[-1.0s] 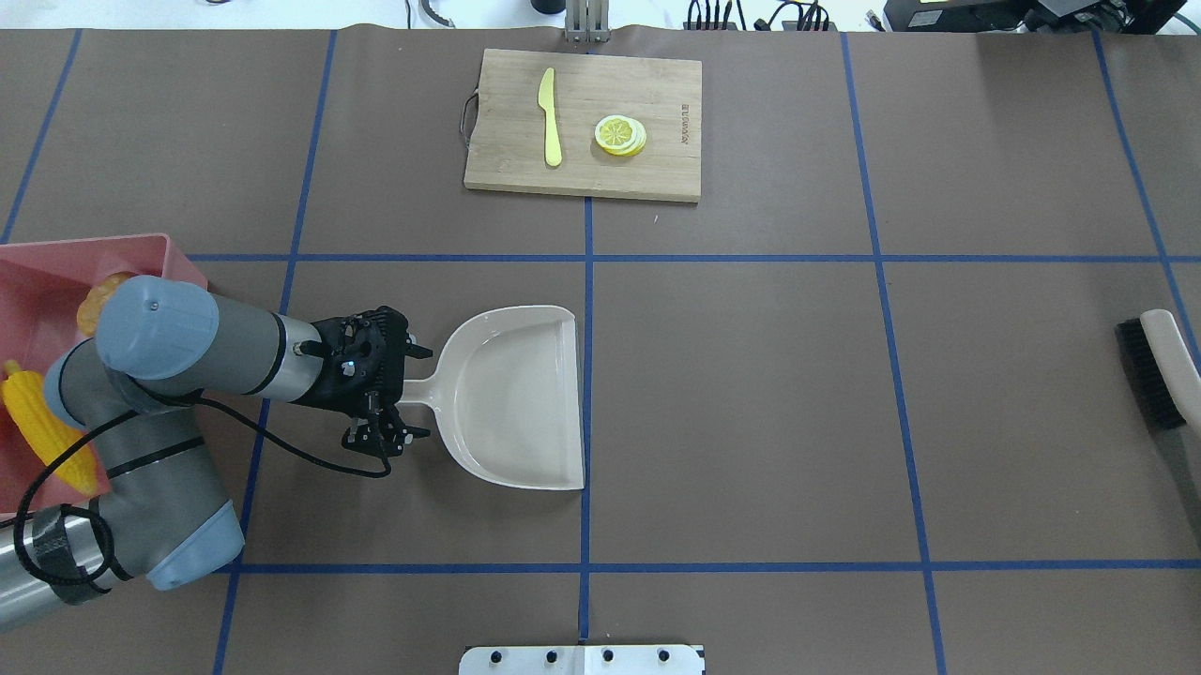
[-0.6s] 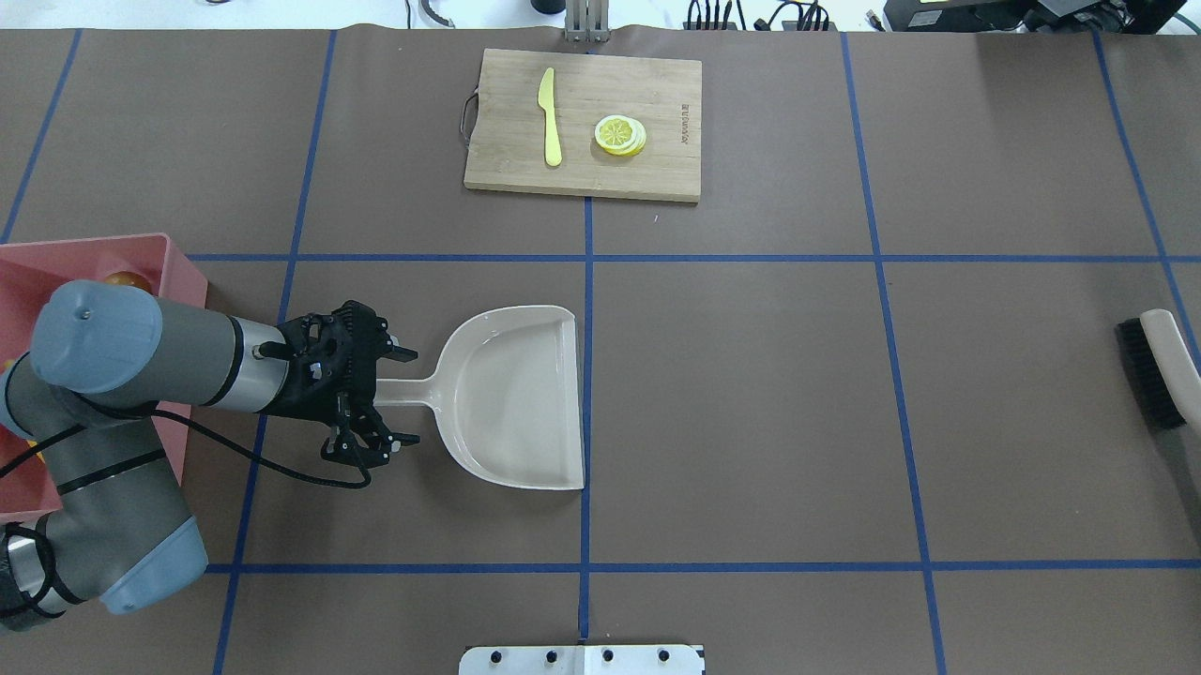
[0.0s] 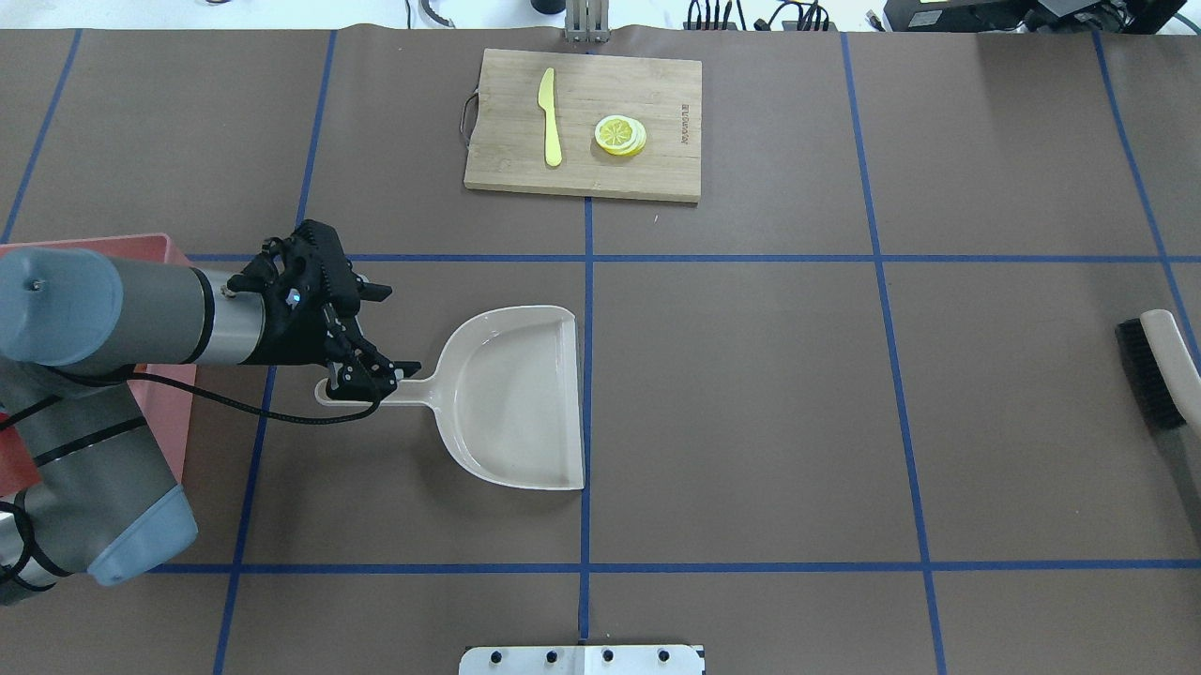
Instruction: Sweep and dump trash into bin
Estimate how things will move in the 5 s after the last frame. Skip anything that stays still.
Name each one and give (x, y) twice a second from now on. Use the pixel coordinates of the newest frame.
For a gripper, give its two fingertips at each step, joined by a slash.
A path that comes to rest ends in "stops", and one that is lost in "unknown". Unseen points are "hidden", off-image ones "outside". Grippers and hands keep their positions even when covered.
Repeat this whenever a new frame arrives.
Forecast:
robot's left gripper: (392, 299)/(417, 369) (333, 219)/(379, 276) (145, 176)/(200, 216) outside/(7, 240) outside outside outside outside outside outside outside

